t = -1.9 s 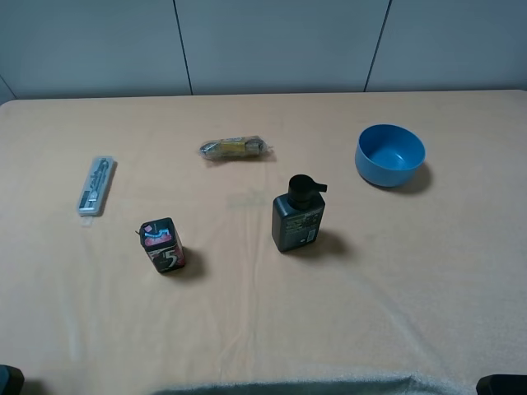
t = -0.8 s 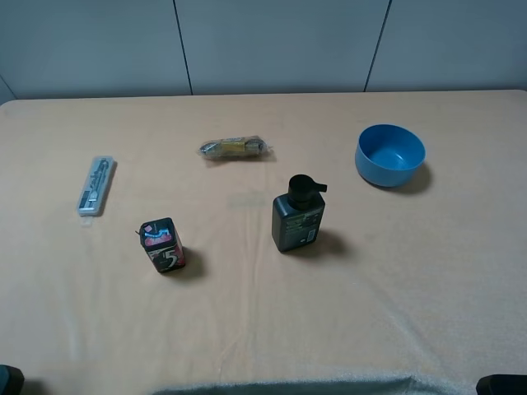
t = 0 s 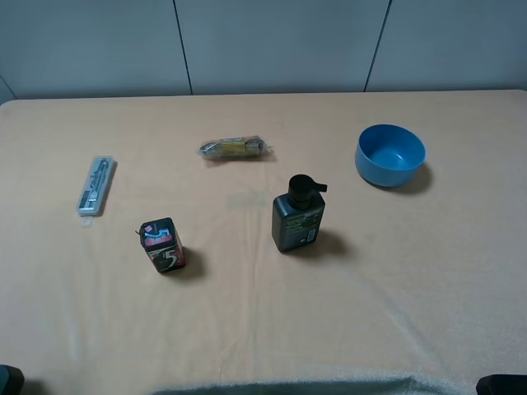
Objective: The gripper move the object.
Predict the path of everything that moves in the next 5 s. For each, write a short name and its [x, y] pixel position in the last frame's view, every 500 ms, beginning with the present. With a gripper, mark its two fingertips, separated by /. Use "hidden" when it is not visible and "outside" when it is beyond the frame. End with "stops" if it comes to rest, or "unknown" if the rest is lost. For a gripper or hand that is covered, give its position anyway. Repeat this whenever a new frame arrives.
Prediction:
black robot gripper: outside [484, 152]/[525, 78] [423, 158]/[457, 78] [365, 171]/[377, 86] [328, 197]/[322, 114] [307, 213]/[292, 135] [295, 220]/[276, 150] [290, 227]/[270, 164] [299, 236]/[283, 176] [305, 247]/[292, 189] [302, 242]/[293, 197]

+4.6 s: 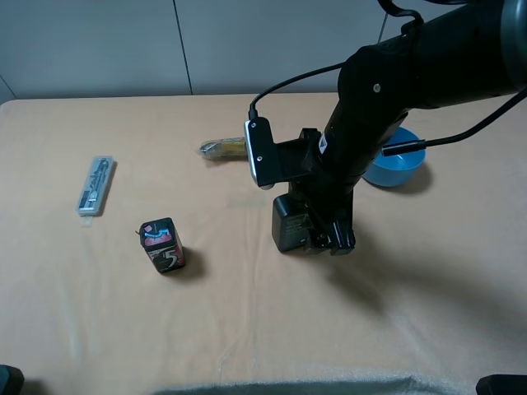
black pump bottle: [298, 215] [298, 215] [298, 216] [298, 215] [299, 203] [301, 184] [321, 159] [366, 124] [432, 94] [476, 90] [484, 100]
black robot gripper: [306, 249]/[294, 193] [300, 239]/[293, 199] [296, 231]/[291, 203] [296, 231]/[292, 203] [296, 219]/[294, 190] [298, 198]/[299, 171] [319, 171]/[323, 145] [357, 130]/[376, 116] [418, 96]/[448, 91] [462, 92]/[492, 90] [469, 102]/[499, 100]

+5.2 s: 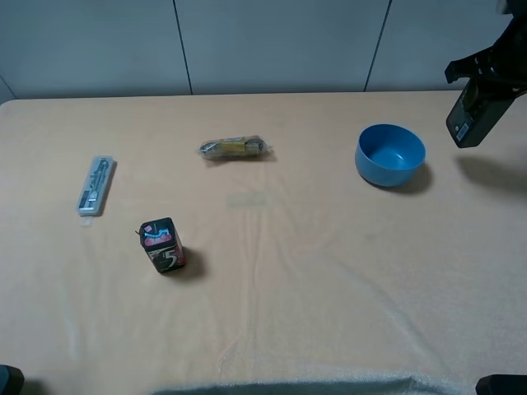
black pump bottle: [483, 105] [469, 121] [467, 128] [464, 132] stops
black robot gripper: [467, 106]/[497, 105] [455, 121]/[483, 120] [453, 128]/[480, 126] [450, 132]/[477, 130] [435, 134]/[491, 128] [441, 125]/[503, 119] [458, 109]/[524, 107] [490, 98]/[525, 100] [525, 89]/[525, 99] outside outside

